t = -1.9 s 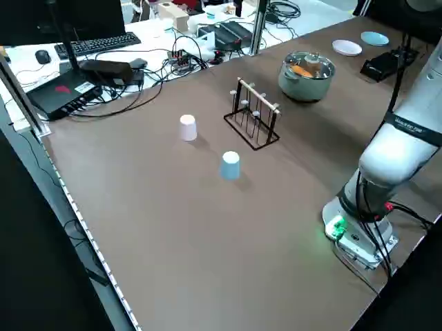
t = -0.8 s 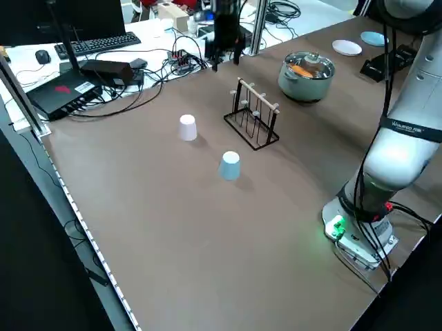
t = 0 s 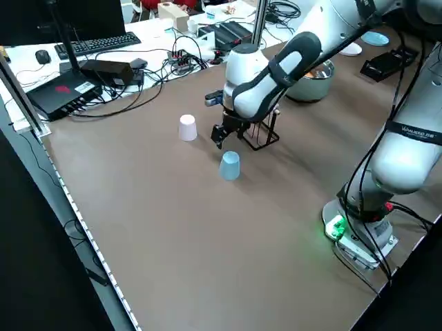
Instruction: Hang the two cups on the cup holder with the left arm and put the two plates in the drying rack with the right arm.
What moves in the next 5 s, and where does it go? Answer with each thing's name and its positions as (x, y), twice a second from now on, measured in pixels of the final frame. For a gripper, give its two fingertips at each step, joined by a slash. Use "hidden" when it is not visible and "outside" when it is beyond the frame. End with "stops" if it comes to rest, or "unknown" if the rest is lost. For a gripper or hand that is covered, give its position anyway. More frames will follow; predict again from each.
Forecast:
blue cup: (230, 165) (230, 165) (228, 162) (224, 155) (220, 147) (227, 127) (237, 103) (241, 95) (242, 98) (242, 102) (243, 108)
blue plate: (374, 39) (374, 39) (374, 39) (374, 39) (374, 39) (377, 32) (380, 23) (389, 24) (402, 31) (409, 38) (408, 43)
left gripper: (220, 148)/(241, 140) (220, 155)/(241, 146) (219, 156)/(239, 147) (215, 150)/(233, 141) (212, 144)/(228, 135) (219, 125)/(233, 116) (230, 102)/(242, 92) (235, 94)/(246, 84) (235, 98)/(246, 87) (236, 102)/(246, 91) (236, 109)/(247, 97)
right gripper: outside outside outside outside (386, 38)/(392, 40) (389, 30)/(394, 33) (392, 19)/(397, 24) (400, 18)/(405, 23) (412, 24)/(417, 28) (418, 29)/(422, 33) (417, 34)/(422, 38)

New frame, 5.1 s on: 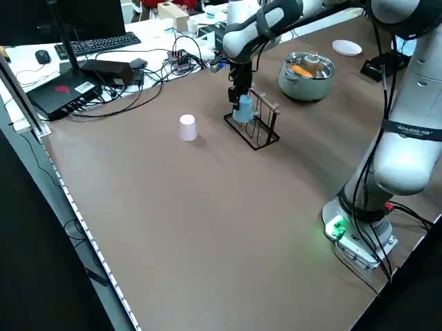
pale pink cup: (188, 128) (188, 128) (188, 128) (188, 128) (188, 128) (194, 118) (204, 101) (213, 85) (223, 83) (231, 83) (231, 90)
left gripper: (236, 110)/(247, 97) (216, 111)/(231, 101) (195, 112)/(215, 105) (179, 115)/(201, 109) (178, 124)/(199, 118) (185, 118)/(204, 112) (197, 101)/(213, 94) (210, 85)/(222, 76) (220, 83)/(230, 74) (229, 84)/(238, 74) (229, 91)/(239, 81)

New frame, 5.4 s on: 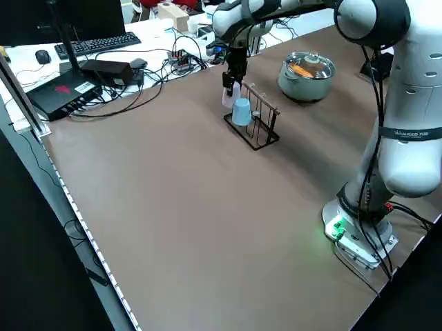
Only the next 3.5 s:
left gripper: (229, 96)/(240, 87) (226, 91)/(237, 82) (222, 87)/(235, 78) (223, 75)/(238, 67) (234, 48)/(252, 43) (244, 22)/(266, 19) (249, 11)/(272, 11) (249, 16)/(271, 15)

